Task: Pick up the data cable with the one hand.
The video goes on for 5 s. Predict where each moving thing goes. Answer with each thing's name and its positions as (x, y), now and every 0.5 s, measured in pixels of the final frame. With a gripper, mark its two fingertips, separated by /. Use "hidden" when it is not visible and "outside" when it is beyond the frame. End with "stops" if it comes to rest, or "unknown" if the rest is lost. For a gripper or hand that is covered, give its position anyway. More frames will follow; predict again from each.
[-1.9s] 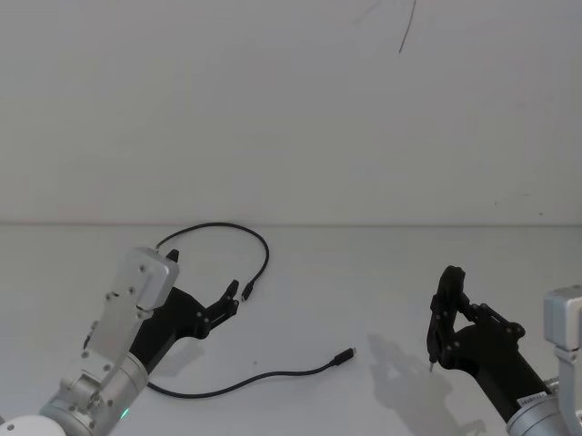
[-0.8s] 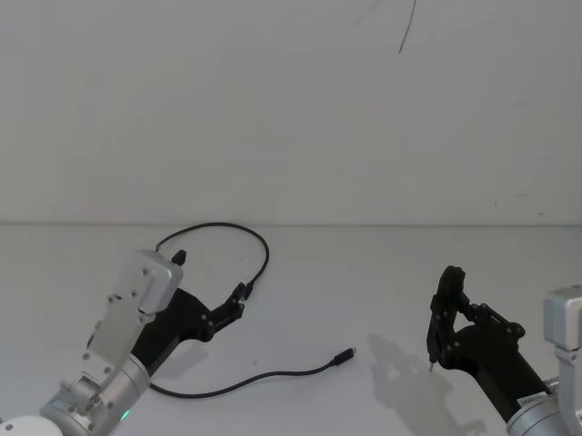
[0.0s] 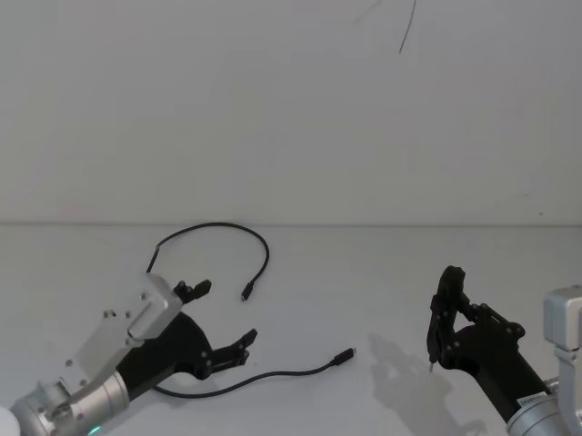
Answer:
black data cable: (211, 314) (211, 314) (211, 314) (211, 314) (211, 314) (210, 312) (209, 309) (207, 308) (204, 306) (201, 307) (202, 314)
robot's left gripper: (213, 285)/(255, 334) (225, 309)/(260, 360) (253, 325)/(281, 379) (255, 331)/(282, 384) (267, 341)/(292, 383) (279, 354)/(291, 372) (282, 362)/(285, 365) (284, 333)/(286, 336) (275, 321)/(277, 325) (263, 340)/(266, 343) (271, 354)/(273, 358)

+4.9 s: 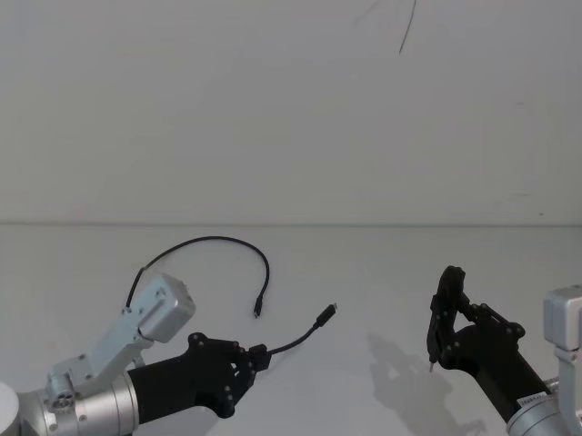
black data cable: (201, 313) (208, 315) stops
black test pen: (444, 312) (444, 312) (441, 303) (433, 284) (423, 263) (414, 249) (410, 251) (409, 254) (409, 253) (404, 253) (398, 254)
robot's left gripper: (268, 352)/(270, 356) (283, 355)/(285, 359) (288, 356)/(291, 360) stops
robot's right gripper: (438, 301)/(455, 297) (438, 301)/(455, 297) (437, 292)/(454, 288) (430, 268)/(446, 266) (420, 250)/(436, 247) (409, 234)/(425, 231) (407, 238)/(423, 235) (405, 243)/(420, 240) (406, 241)/(422, 238) (403, 240)/(418, 237) (394, 242)/(409, 240)

